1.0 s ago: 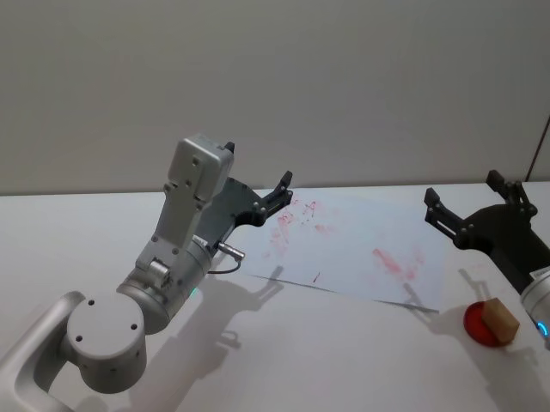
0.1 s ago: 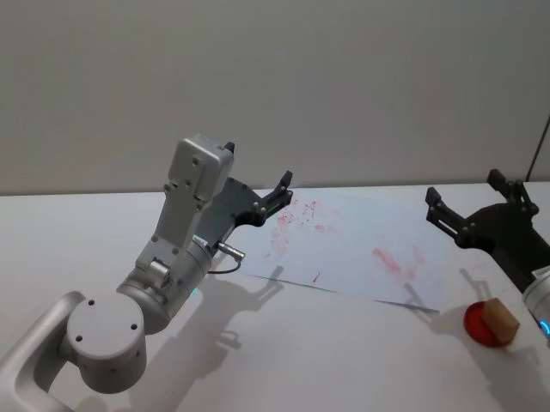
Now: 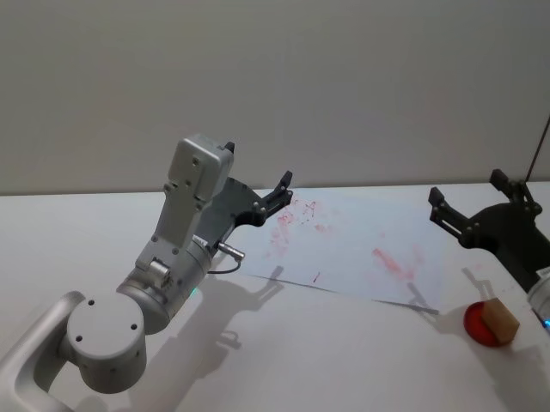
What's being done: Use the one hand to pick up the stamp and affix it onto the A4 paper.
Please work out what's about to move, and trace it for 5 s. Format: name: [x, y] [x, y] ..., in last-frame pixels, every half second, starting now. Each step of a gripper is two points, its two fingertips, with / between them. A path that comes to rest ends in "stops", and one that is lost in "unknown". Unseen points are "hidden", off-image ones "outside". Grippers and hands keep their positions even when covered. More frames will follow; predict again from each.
wooden block stamp: [499, 321] [499, 321] [499, 321] [499, 321] [499, 321] [499, 321] [499, 321] [488, 312] [461, 291] [433, 270] [412, 262]
robot's right gripper: [434, 196]/[491, 178] [465, 226]/[519, 207] [481, 277]/[533, 257] [497, 320]/[548, 297] [481, 332]/[529, 307] [476, 331]/[516, 310] [486, 326]/[503, 316] [488, 320]/[498, 314] [463, 270]/[474, 264] [427, 247]/[437, 241] [399, 274]/[409, 268]

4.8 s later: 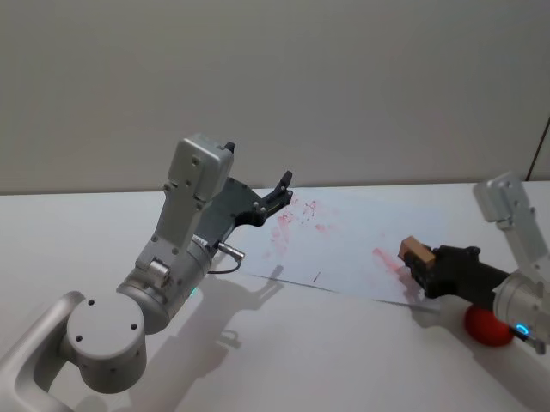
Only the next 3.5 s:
wooden block stamp: [417, 257] [404, 271] [393, 273] [406, 247] [448, 256] [483, 288] [493, 304] [499, 318]
white paper with red marks: [342, 244] [338, 245] [333, 242] stops
robot's right gripper: [409, 261]/[418, 255] [392, 284]/[401, 279] [386, 285]/[395, 279] [392, 242]/[402, 238] [442, 259]/[452, 255] [474, 294]/[484, 289] [485, 309]/[495, 304] [489, 317]/[501, 311]

